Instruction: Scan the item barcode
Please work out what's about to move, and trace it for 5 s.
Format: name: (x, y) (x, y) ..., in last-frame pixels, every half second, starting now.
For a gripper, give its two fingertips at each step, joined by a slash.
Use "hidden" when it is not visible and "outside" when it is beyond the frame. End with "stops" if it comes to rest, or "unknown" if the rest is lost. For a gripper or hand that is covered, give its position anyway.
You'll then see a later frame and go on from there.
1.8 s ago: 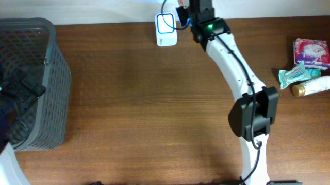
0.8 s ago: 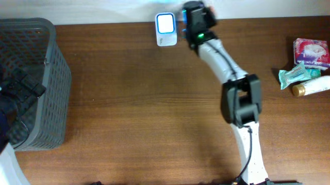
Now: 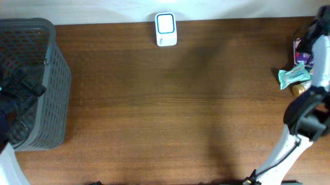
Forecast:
robot's left gripper: (1, 113)/(30, 83) (1, 113)/(30, 83) (1, 113)/(30, 83) (1, 113)/(30, 83) (1, 113)/(30, 83) (1, 113)/(30, 83) (1, 113)/(30, 83) (1, 113)/(30, 83) (1, 113)/(30, 83) (21, 105)/(53, 79) (72, 106)/(104, 104)
robot's right gripper: (309, 49)/outside (298, 39)/outside (266, 125)/(300, 135) (262, 123)/(296, 130) (237, 115)/(267, 112) (235, 109)/(264, 107) (233, 112)/(260, 110) stops

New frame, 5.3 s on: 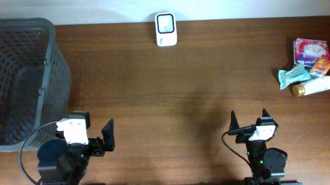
robot's left gripper: (79, 120)/(110, 120) (85, 116)/(114, 118) (79, 113)/(109, 113) (79, 119)/(107, 117) stops

